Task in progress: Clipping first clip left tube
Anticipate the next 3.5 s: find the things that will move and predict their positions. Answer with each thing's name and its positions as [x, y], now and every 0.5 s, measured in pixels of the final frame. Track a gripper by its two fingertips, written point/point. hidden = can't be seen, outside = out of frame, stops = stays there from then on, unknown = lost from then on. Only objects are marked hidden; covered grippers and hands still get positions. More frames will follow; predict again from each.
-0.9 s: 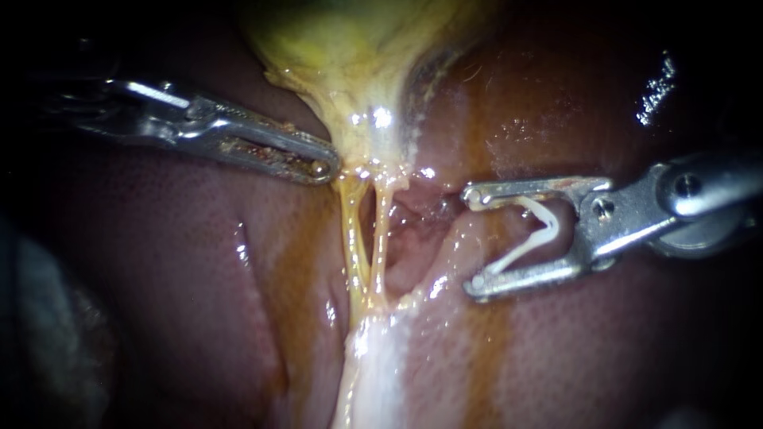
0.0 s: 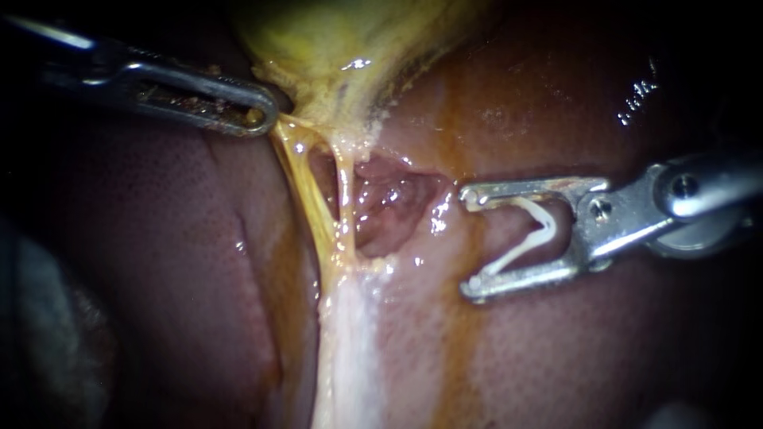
white surgical clip: [522, 236] [436, 226] [385, 238] [373, 245] [348, 259] [327, 276] [307, 293] [296, 304]
yellow duct tube: [310, 200] [314, 208] [318, 213] [320, 214] [320, 215] [311, 222] [300, 229] [293, 234]
left gripper: [277, 108]/[271, 123] [285, 118]/[279, 131] [289, 124]/[283, 136] [291, 126]/[285, 139] stops
right gripper: [461, 198]/[463, 291] [382, 188]/[368, 274] [337, 204]/[320, 283] [334, 212]/[314, 286] [307, 230]/[292, 303] [283, 248]/[269, 321] [260, 265]/[249, 339] [247, 275]/[236, 349]

